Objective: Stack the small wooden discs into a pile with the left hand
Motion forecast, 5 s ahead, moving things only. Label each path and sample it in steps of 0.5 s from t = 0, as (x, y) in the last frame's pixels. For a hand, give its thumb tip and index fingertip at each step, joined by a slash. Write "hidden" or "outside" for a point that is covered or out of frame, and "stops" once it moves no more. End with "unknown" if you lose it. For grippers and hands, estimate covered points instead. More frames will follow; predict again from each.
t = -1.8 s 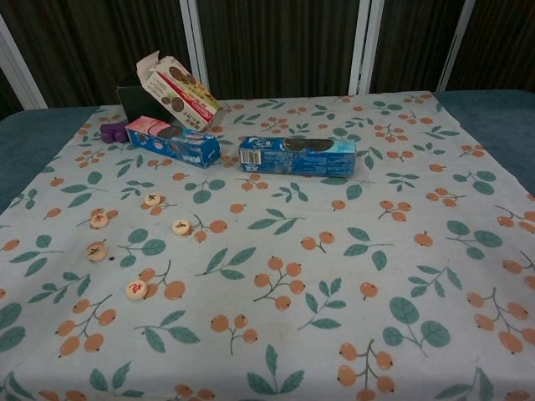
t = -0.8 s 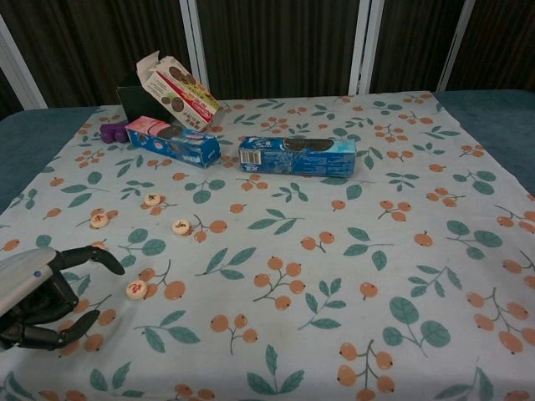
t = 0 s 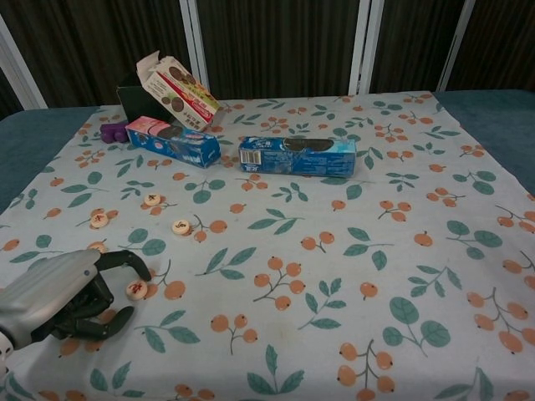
wooden disc with red character: (136, 290) (136, 290) (136, 290) (128, 270) (108, 248) (98, 244) (97, 246) stops
left robot hand: (132, 308)/(150, 279) (133, 305)/(150, 281) (134, 302)/(149, 282) (127, 280)/(139, 262) (108, 258)/(118, 241) (99, 253)/(108, 238) (97, 255)/(106, 240) (96, 257)/(105, 243) (94, 258)/(105, 239) (93, 252)/(107, 226) (89, 233)/(102, 208)

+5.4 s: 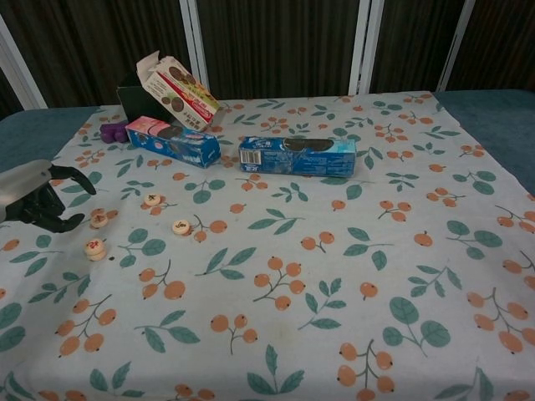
wooden disc with red character: (99, 221) (99, 221) (100, 219) (104, 213) (101, 217) (93, 234) (92, 237) (90, 240) (92, 241) hidden hidden
left robot hand: (84, 215)/(94, 194) (96, 225)/(105, 208) (101, 227)/(107, 213) (105, 220)/(110, 207) (101, 225)/(109, 211) (91, 243)/(102, 228) (91, 246)/(101, 231) (89, 246)/(99, 231) (90, 242)/(102, 227) (127, 229)/(140, 203) (171, 231)/(181, 206)

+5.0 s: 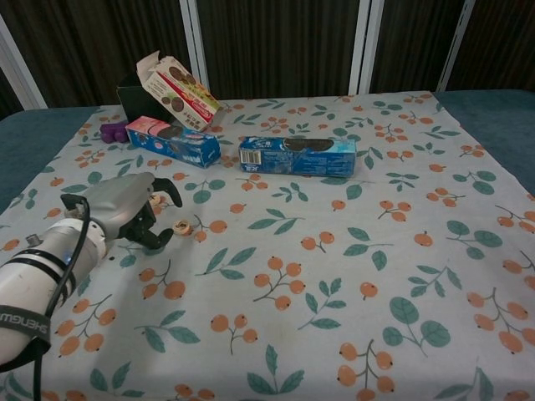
wooden disc with black character: (181, 227) (181, 227) (181, 227) (181, 221) (144, 219) (106, 221) (95, 232) (90, 235) stops
left robot hand: (171, 231)/(181, 206) (177, 233)/(186, 214) (181, 236)/(187, 221) (181, 229)/(187, 215) (144, 227)/(152, 213) (105, 229)/(115, 215) (94, 240)/(104, 226) (89, 242)/(100, 228) (88, 241)/(101, 224) (112, 209)/(122, 192) (138, 196)/(145, 180)

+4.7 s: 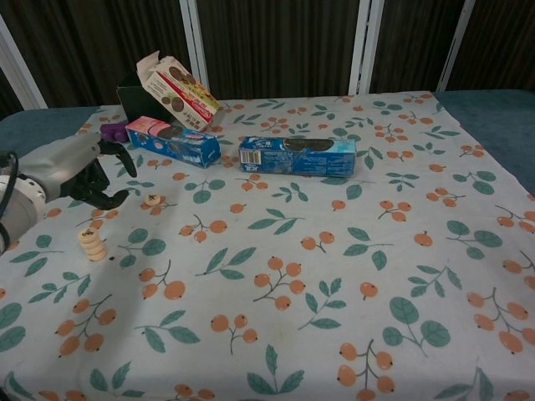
wooden disc with black character: (152, 200) (152, 200) (152, 200) (153, 200) (155, 191) (132, 178) (81, 211) (82, 226) (85, 227) stops
left robot hand: (127, 191)/(135, 176) (146, 199)/(151, 183) (152, 204)/(157, 189) (153, 207)/(156, 193) (154, 198)/(157, 184) (130, 187)/(136, 172) (79, 219)/(88, 203) (79, 234)/(89, 218) (82, 235)/(92, 219) (81, 235)/(93, 216) (79, 224)/(94, 196)

